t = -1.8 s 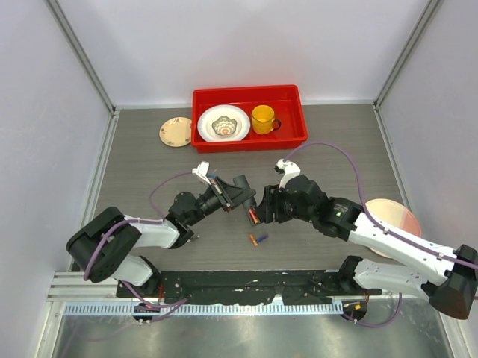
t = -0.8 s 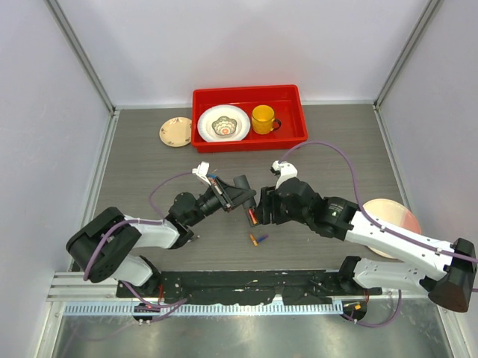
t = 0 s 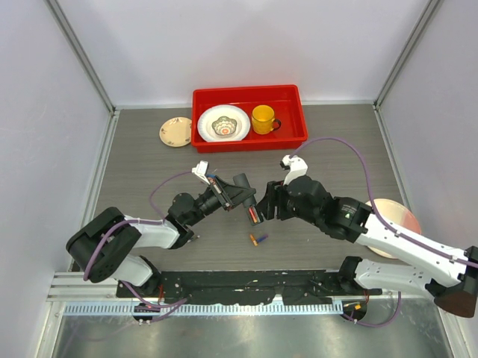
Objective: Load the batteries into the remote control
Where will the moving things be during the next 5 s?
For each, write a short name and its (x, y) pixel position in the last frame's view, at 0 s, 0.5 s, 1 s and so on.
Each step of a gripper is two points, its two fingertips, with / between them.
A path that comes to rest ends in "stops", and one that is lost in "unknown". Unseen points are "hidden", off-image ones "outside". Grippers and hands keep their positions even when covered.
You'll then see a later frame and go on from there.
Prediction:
black remote control: (248, 200) (231, 203) (215, 205) (215, 209) (216, 211) (218, 212) (217, 213) (217, 213) stops
red-orange battery: (253, 215) (236, 218) (221, 221) (222, 225) (222, 227) (222, 229) (222, 230) stops
green battery: hidden (260, 213) (260, 213) hidden hidden hidden hidden hidden hidden hidden (261, 189)
robot's left gripper: (254, 190)/(255, 189) (237, 193)/(237, 193) (220, 193)/(220, 193) (221, 198)/(221, 198) (221, 199)/(221, 199) (224, 202)/(224, 202) (224, 202)/(224, 202) (224, 203)/(224, 203) stops
robot's right gripper: (258, 206)/(274, 202) (272, 199)/(288, 198) (261, 215)/(274, 210) (255, 216)/(267, 210) (260, 213)/(264, 211) (265, 214)/(268, 213) (270, 213)/(272, 212) (266, 202)/(268, 200) (264, 199)/(264, 196) (261, 202)/(261, 186) (251, 160)/(274, 148)

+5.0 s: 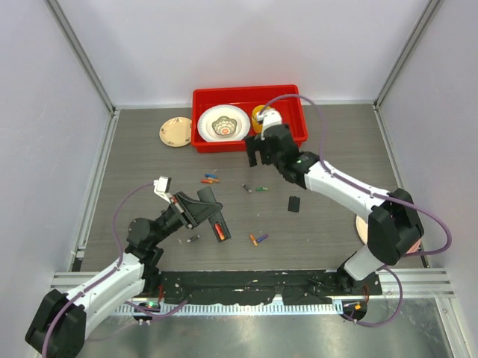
green battery: (261, 189) (261, 189) hidden hidden hidden hidden hidden hidden hidden hidden (268, 219)
robot's right gripper: (251, 154)/(276, 146) (259, 186)/(280, 188) (257, 186)/(278, 188) (253, 183)/(273, 186) (254, 187)/(271, 190) (257, 188)/(269, 190) (256, 184)/(267, 178) (270, 207)/(270, 195) (266, 223)/(265, 211) (266, 228)/(266, 209) (249, 166)/(260, 162)

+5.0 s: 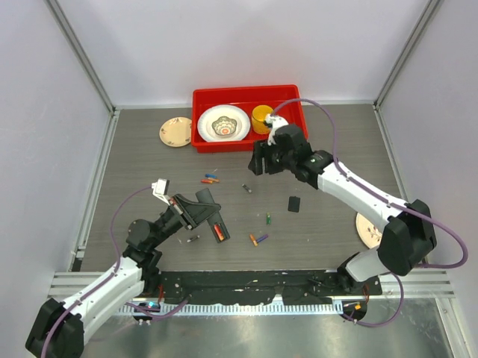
black remote control: (213, 216) (214, 216) (214, 216) (214, 216) (215, 216) (222, 216) (228, 214) stops
red-orange battery: (219, 233) (219, 233) (219, 233) (219, 233) (220, 233) (227, 232) (233, 229) stops
green battery: (268, 219) (268, 219) (268, 219) (268, 219) (265, 218) (256, 219) (255, 236) (249, 233) (242, 230) stops
robot's left gripper: (219, 205)/(219, 205) (220, 205)/(220, 205) (220, 205)/(220, 205) (220, 205)/(220, 205) (220, 205)/(220, 205) (228, 207)/(228, 207) (235, 204)/(236, 204) stops
robot's right gripper: (248, 168)/(264, 164) (258, 207)/(273, 207) (267, 216)/(277, 217) (266, 219)/(274, 219) (269, 221)/(269, 221) (254, 216)/(255, 216) (251, 232)/(252, 232) (243, 230)/(244, 229) (240, 229)/(241, 229) (240, 227)/(241, 227) (239, 225)/(240, 225)

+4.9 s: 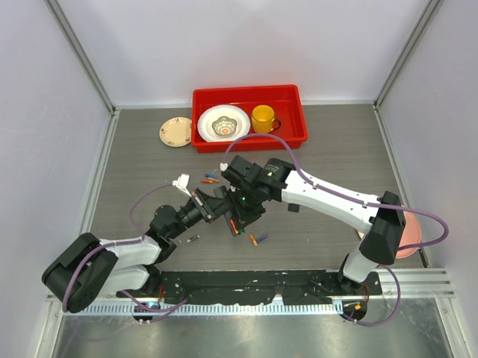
black remote control: (227, 211) (228, 210) (229, 210) (231, 210) (232, 211) (232, 212) (233, 213) (234, 213) (235, 212) (237, 208) (238, 208)
robot's left gripper: (235, 202)/(235, 201) (235, 201)/(235, 201) (235, 201)/(235, 200) (236, 202)/(236, 201) (237, 203)/(237, 202) (238, 204)/(238, 203) (239, 204)/(239, 203) (239, 205)/(239, 204) (241, 204)/(241, 203) (245, 200)/(245, 199) (245, 200)/(244, 199)
robot's right gripper: (240, 226)/(241, 226) (240, 223)/(241, 223) (240, 223)/(243, 221) (240, 224)/(245, 222) (241, 224)/(247, 221) (241, 225)/(250, 221) (240, 224)/(250, 220) (235, 218)/(246, 214) (251, 210)/(271, 201) (246, 223)/(262, 215) (245, 222)/(255, 218)

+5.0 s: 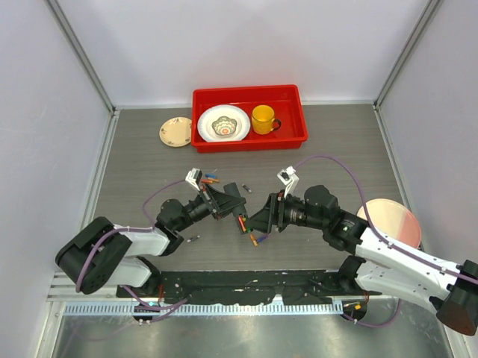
green battery: (246, 223) (246, 222) (246, 222) (246, 222) (246, 222) (250, 222) (254, 223) (257, 221) (258, 220) (254, 222) (252, 222)
robot's right gripper: (245, 222)/(254, 218) (243, 226)/(249, 223) (244, 227)/(248, 225) (244, 226)/(247, 225) (243, 225)/(246, 225) (247, 225)/(250, 224) (250, 223)/(251, 223) (253, 206)/(254, 205) (256, 222)/(258, 221) (250, 223)/(252, 222) (247, 222)/(250, 221)

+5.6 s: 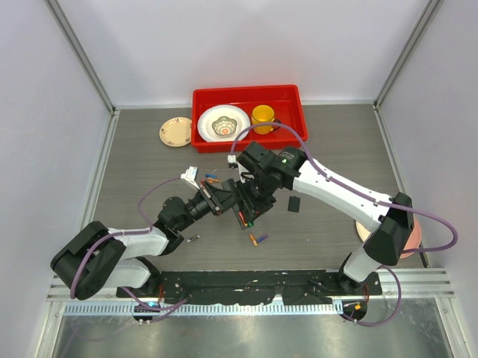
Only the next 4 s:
robot's right gripper: (246, 221)/(252, 219) (241, 216)/(250, 212) (259, 201)/(273, 198) (251, 215)/(260, 214) (250, 219)/(256, 218) (250, 220)/(255, 219) (250, 222)/(254, 222) stops

